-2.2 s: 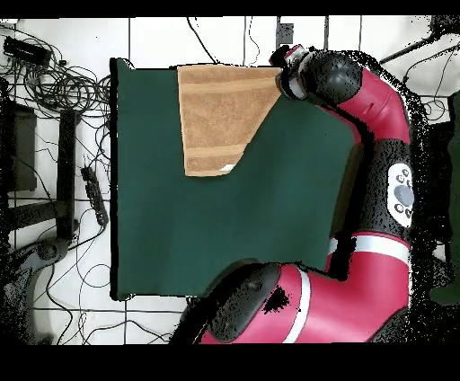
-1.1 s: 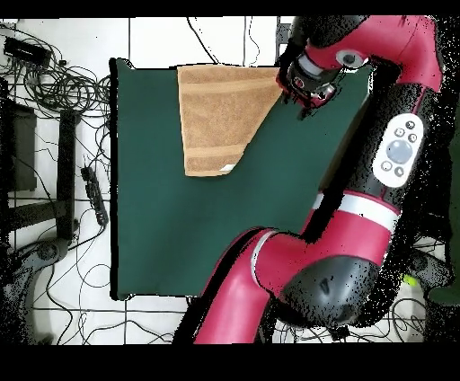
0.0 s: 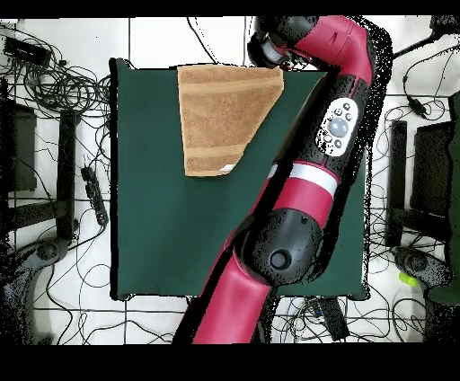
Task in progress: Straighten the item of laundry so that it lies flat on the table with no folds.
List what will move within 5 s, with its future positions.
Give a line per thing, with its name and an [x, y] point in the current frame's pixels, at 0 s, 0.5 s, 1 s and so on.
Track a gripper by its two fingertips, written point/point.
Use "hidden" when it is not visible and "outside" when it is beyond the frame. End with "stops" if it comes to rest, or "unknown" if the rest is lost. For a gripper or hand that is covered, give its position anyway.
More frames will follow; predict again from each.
gripper: [272, 52]/[282, 63] [258, 58]/[268, 69] [248, 51]/[260, 61] [251, 36]/[263, 49] [269, 27]/[282, 42] [277, 27]/[290, 43] [276, 35]/[289, 51] [267, 45]/[279, 59] [266, 42]/[278, 56] [270, 47]/[282, 60] [269, 58]/[280, 70]

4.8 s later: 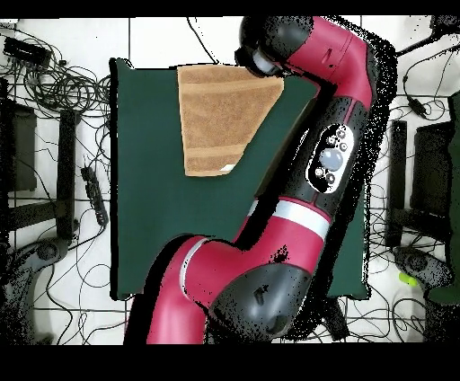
gripper: [270, 52]/[281, 65] [267, 67]/[278, 78] [259, 77]/[270, 87] [259, 77]/[269, 87] [267, 70]/[278, 83] [274, 67]/[284, 81] [272, 68]/[283, 81] [271, 67]/[281, 81] [278, 71]/[288, 85] [281, 76]/[290, 89] [276, 83]/[286, 95]

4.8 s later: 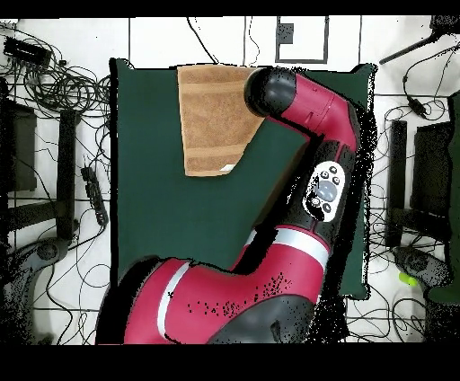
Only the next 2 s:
gripper: [279, 81]/[289, 93] [271, 85]/[281, 97] [264, 93]/[273, 103] [270, 94]/[279, 105] [276, 89]/[285, 100]

